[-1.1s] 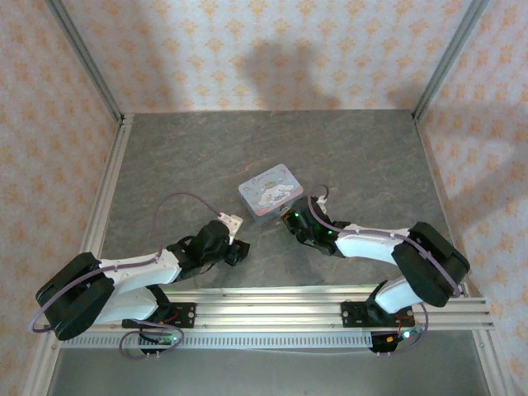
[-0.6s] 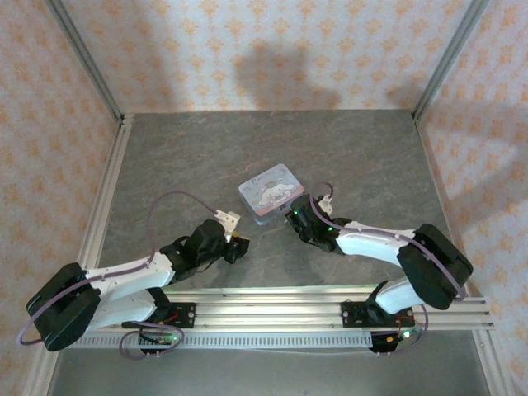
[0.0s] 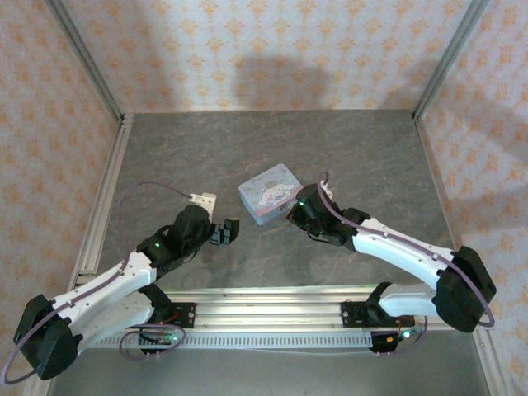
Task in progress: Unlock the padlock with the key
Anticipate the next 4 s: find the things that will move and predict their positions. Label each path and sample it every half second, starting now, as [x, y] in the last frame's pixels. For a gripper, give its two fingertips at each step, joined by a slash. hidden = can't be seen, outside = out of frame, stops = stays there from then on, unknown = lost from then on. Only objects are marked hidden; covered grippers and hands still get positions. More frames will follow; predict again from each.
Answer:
robot's left gripper: [206, 214]/[235, 220] [191, 212]/[221, 214] [190, 218]/[219, 220] [189, 221]/[219, 223] [188, 222]/[218, 223] [174, 198]/[205, 196] [161, 187]/[192, 186] [161, 185]/[191, 184] [160, 185]/[188, 184]
robot's right gripper: [293, 212]/[294, 212] [258, 248]/[258, 248] [262, 248]/[263, 248] [267, 249]/[271, 249] [271, 238]/[287, 240] [320, 195]/[352, 204] [372, 186]/[402, 198] [368, 183]/[396, 194] [367, 180]/[395, 190]

